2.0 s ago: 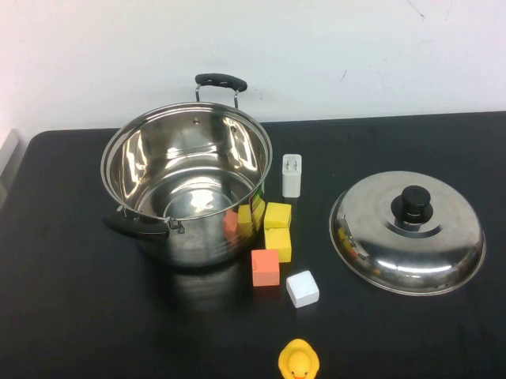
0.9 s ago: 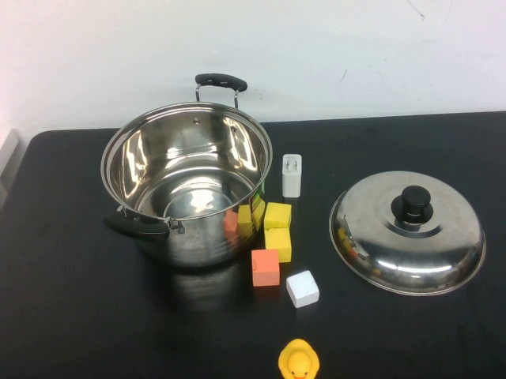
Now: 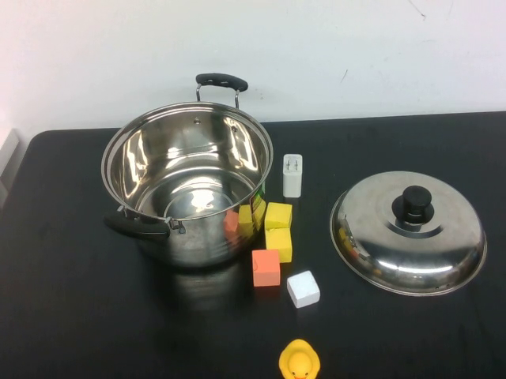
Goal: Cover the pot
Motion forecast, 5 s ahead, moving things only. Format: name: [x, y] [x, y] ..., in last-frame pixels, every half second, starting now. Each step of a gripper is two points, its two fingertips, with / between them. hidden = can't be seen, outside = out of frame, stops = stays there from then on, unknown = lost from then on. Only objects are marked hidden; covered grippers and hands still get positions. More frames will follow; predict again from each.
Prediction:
steel lid with black knob: [407, 232] [407, 232] [407, 232] [407, 232] [407, 232] [352, 195] [283, 147] [233, 123] [211, 132] [190, 141] [200, 142]
steel pot with black handles: [188, 179] [188, 179] [188, 179] [188, 179] [188, 179] [188, 179] [188, 179] [189, 178] [190, 175] [191, 172] [201, 174]
robot's right gripper: outside outside outside [406, 166]/[446, 156] [392, 207]/[428, 201] [413, 169]/[438, 164] [310, 85]/[336, 74] [159, 95]/[183, 83] [147, 118]/[170, 107] [157, 119]/[181, 109] [167, 120]/[192, 111]

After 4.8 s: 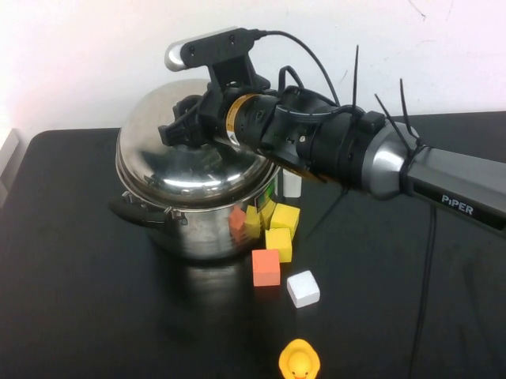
steel lid with black knob: [198, 141] [205, 142] [212, 148] [212, 148] [217, 149] [217, 151] [213, 153] stops
steel pot with black handles: [198, 174] [204, 175] [212, 179] stops
yellow cube: [285, 221] [289, 224] [296, 227] stops
yellow cube: [278, 245] [280, 246] [286, 249] stops
robot's right gripper: [166, 122]/[191, 112] [170, 115]/[196, 107] [177, 120]/[203, 112] [177, 118]/[203, 111] [179, 115]/[206, 108] [179, 116]/[206, 109] [176, 118]/[203, 112] [177, 123]/[204, 115] [208, 84]/[221, 80] [404, 194]/[404, 194] [495, 312]/[495, 312]

